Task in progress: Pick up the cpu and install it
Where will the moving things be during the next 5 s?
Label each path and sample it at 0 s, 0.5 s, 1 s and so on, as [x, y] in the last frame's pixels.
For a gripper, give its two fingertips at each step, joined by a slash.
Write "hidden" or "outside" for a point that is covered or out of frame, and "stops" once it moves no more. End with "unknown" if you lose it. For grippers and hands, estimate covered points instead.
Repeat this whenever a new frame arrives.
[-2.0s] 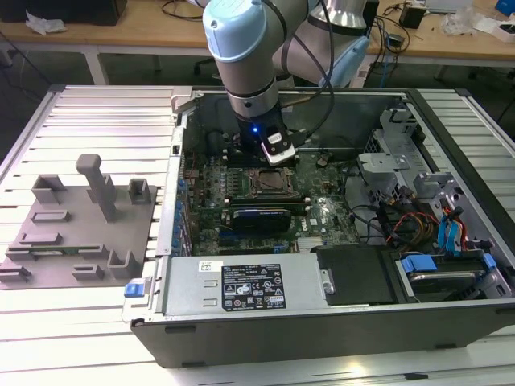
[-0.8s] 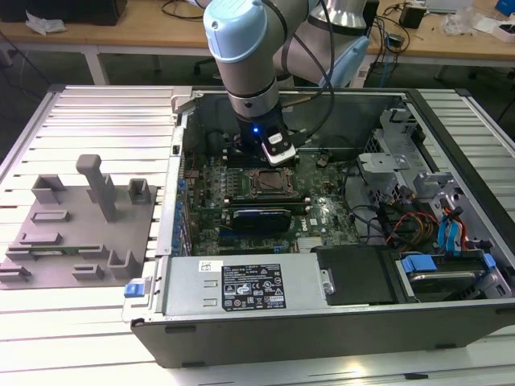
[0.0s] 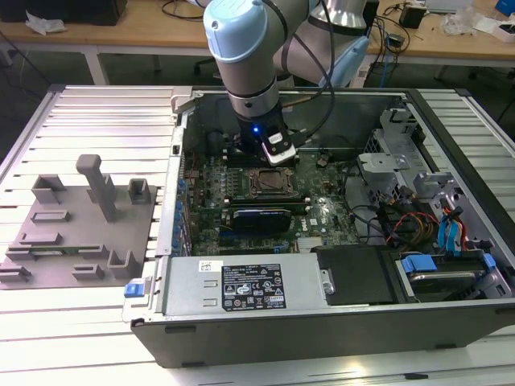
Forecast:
gripper: [273, 166]/[273, 166] [273, 164]/[273, 164] [274, 159]/[274, 159] [275, 155]/[274, 155] [275, 159]/[274, 159] [274, 164]/[274, 164] [273, 167]/[273, 167] [270, 168]/[269, 168] [262, 169]/[262, 169] [266, 169]/[265, 169] [273, 169]/[272, 169]

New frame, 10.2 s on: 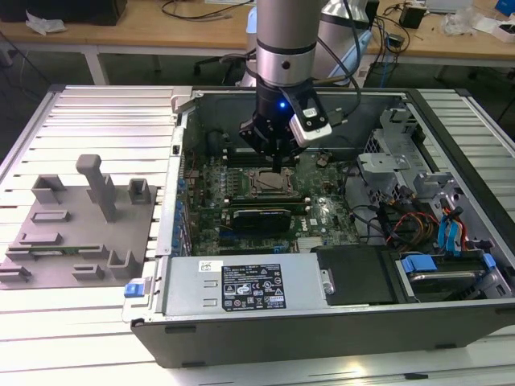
gripper: [277, 171]/[277, 171] [277, 172]/[277, 172] [277, 175]/[277, 175] [277, 178]/[277, 178] [275, 182]/[274, 182] [272, 185]/[272, 185] [272, 185]/[271, 185] [269, 187]/[269, 187] [267, 188]/[267, 188] stops

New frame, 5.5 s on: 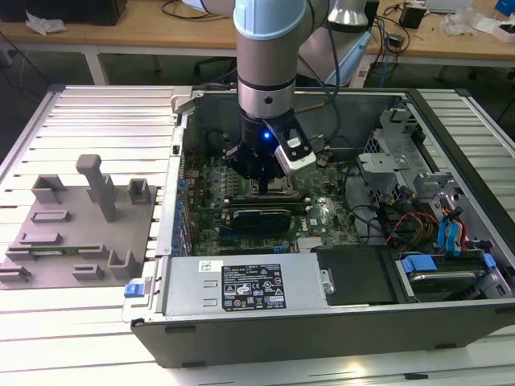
gripper: [263, 191]/[263, 191] [262, 192]/[262, 192] [261, 193]/[261, 193] [260, 194]/[260, 194] [260, 195]/[259, 195] [259, 196]/[259, 196] [259, 197]/[259, 197] [258, 196]/[257, 196] [255, 197]/[254, 197] stops

